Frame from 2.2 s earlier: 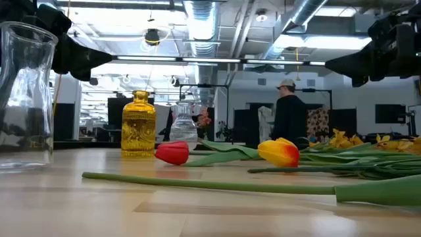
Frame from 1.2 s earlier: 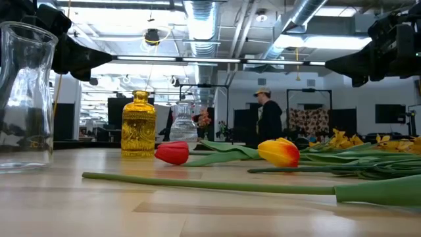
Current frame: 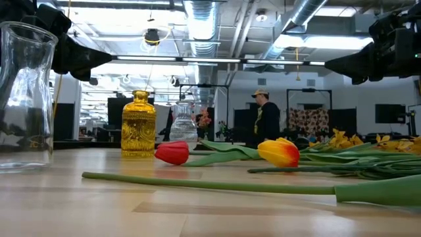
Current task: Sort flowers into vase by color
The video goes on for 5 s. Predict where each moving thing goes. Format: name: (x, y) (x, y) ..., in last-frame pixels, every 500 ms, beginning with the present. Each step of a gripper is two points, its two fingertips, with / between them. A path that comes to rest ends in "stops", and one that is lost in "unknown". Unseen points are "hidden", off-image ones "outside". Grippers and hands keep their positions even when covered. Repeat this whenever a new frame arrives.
bunch of yellow daffodils: (328, 142) (328, 142) (328, 142) (328, 142) (328, 142) (328, 142) (328, 140) (328, 139) (329, 137) (311, 116) (294, 94)
robot's left gripper: (110, 60)/(110, 60) (110, 60)/(110, 60) (110, 60)/(110, 60) (110, 60)/(110, 60) (110, 60)/(110, 60) (110, 59)/(110, 59) (110, 60)/(110, 60) (110, 60)/(110, 60) (110, 60)/(110, 60) (110, 49)/(110, 49) (114, 42)/(110, 35)
robot's right gripper: (325, 67)/(325, 67) (325, 56)/(324, 58) (324, 52)/(322, 61) (321, 41)/(320, 51) (306, 73)/(308, 73) (306, 115)/(305, 112) (308, 137)/(304, 135) (319, 159)/(313, 157) (303, 143)/(303, 143) (295, 123)/(294, 123) (280, 101)/(279, 100)

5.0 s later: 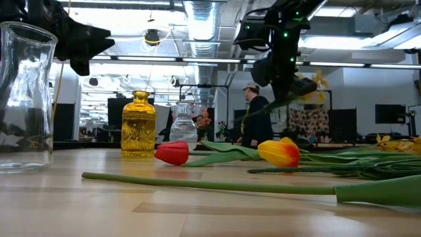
bunch of yellow daffodils: (294, 94) (287, 83) (263, 68) (247, 60) (243, 55) (243, 53) (242, 52) (241, 51) (240, 51) (231, 51) (204, 29)
robot's left gripper: (114, 42)/(110, 35) (113, 34)/(108, 22) (130, 36)/(128, 25) (160, 24)/(160, 14) (186, 42)/(189, 33) (207, 61)/(211, 55) (216, 64)/(221, 60) (218, 62)/(219, 62) (218, 63)/(218, 62) (213, 65)/(213, 64) (187, 40)/(188, 39)
robot's right gripper: (280, 101)/(279, 100) (273, 89)/(272, 88) (248, 75)/(246, 74) (234, 63)/(233, 62) (228, 55)/(227, 53) (227, 53)/(226, 51) (226, 52)/(225, 50) (226, 52)/(224, 49) (228, 56)/(221, 43) (230, 46)/(227, 32) (252, 47)/(253, 35)

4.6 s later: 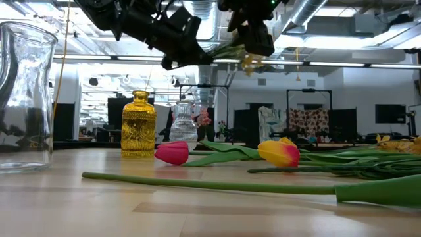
bunch of yellow daffodils: (229, 51) (197, 24) (198, 16) (200, 10) (200, 6) (200, 3) (200, 2) (200, 2) (202, 9) (206, 22) (206, 34)
robot's left gripper: (210, 62)/(211, 61) (182, 35)/(183, 35) (182, 34)/(183, 33) (186, 24)/(187, 23) (188, 16)/(188, 15) (188, 15)/(188, 14) (188, 15)/(188, 14) (188, 16)/(188, 14) (184, 24)/(186, 17) (151, 30)/(154, 25) (147, 48)/(150, 44)
robot's right gripper: (232, 45)/(230, 30) (260, 49)/(263, 41) (238, 60)/(245, 64) (208, 35)/(213, 44) (192, 16)/(196, 27) outside/(195, 9) outside/(185, 6) outside/(184, 3) (185, 9)/(186, 11) (192, 34)/(193, 35) (194, 50)/(195, 50)

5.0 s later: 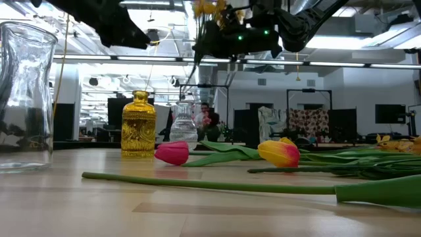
bunch of yellow daffodils: (206, 34) (204, 42) (204, 46) (205, 49) (205, 52) (196, 68) (194, 80) (198, 80) stops
robot's left gripper: (147, 48)/(150, 44) (153, 61)/(155, 58) (155, 56)/(158, 53) stops
robot's right gripper: (194, 50)/(195, 50) (194, 59)/(195, 59) (195, 66)/(196, 66) (196, 68)/(197, 68) (196, 67)/(198, 68) (194, 70)/(200, 72) (200, 85)/(208, 85) (234, 72)/(239, 73) (285, 88)/(283, 87) (301, 135)/(292, 133) (309, 158)/(298, 156)

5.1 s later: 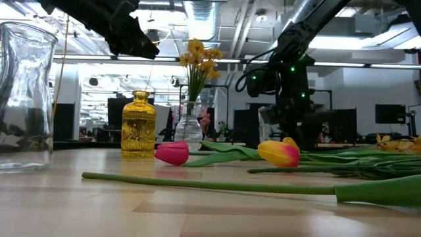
yellow-orange tulip: (316, 148) (300, 148) (285, 113) (271, 78) (257, 43) (243, 16) (241, 7) (241, 7) (224, 5) (207, 3) (170, 4)
robot's left gripper: (155, 57)/(158, 53) (156, 56)/(159, 52) (158, 50)/(161, 46) (165, 38)/(167, 30) (188, 29)/(188, 18) (210, 12)/(213, 1) outside outside outside outside outside
robot's right gripper: (309, 159)/(299, 156) (308, 155)/(307, 155) (312, 135)/(312, 135) (298, 91)/(298, 91) (255, 38)/(255, 39) (239, 5)/(239, 5) outside outside outside (246, 17)/(247, 20) (249, 24)/(250, 27)

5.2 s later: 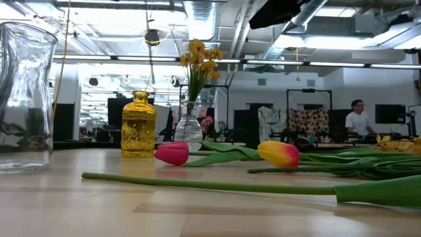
yellow-orange tulip: (150, 5) (138, 12) (139, 14) (144, 19) (148, 24) (152, 29) (151, 42) (151, 59) (153, 69) stops
robot's left gripper: outside outside outside outside outside (159, 8)/(159, 8) (158, 25)/(158, 25) (157, 38)/(158, 36) (154, 39)/(155, 33) (134, 25)/(133, 16) (131, 23)/(129, 13)
robot's right gripper: (249, 24)/(250, 27) (249, 24)/(250, 27) (249, 24)/(250, 27) (249, 24)/(250, 27) (249, 24)/(250, 27) (249, 24)/(250, 27) (249, 24)/(250, 27) (249, 24)/(250, 27) (249, 24)/(250, 27) (268, 56)/(270, 58) (295, 112)/(295, 112)

